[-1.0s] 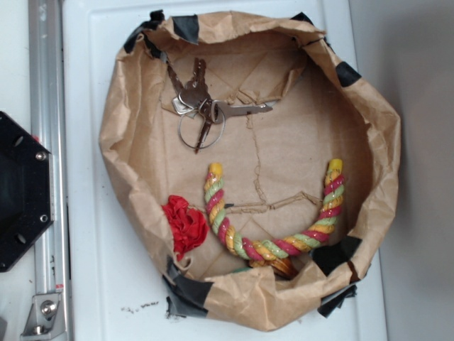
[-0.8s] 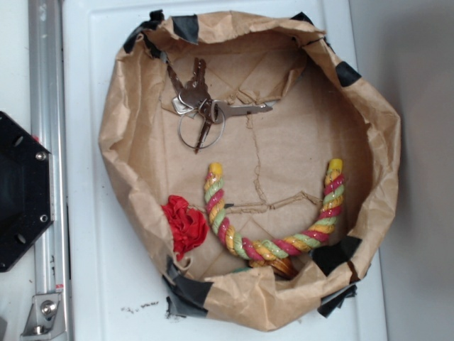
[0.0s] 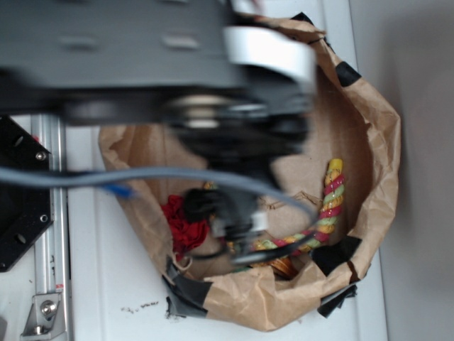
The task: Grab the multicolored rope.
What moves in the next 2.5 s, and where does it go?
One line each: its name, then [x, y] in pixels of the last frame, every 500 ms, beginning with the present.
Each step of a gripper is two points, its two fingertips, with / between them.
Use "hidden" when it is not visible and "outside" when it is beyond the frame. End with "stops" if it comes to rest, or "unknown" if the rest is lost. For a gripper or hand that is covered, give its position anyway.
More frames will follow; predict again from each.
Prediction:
multicolored twisted rope: [275, 223] [275, 223] [275, 223] [278, 218] [275, 194] [273, 158]
black robot gripper: [209, 139]/[266, 135] [239, 186]/[301, 179] [259, 220]/[323, 213] [287, 229]/[313, 226] [284, 201]/[302, 199] [277, 156]/[297, 153]

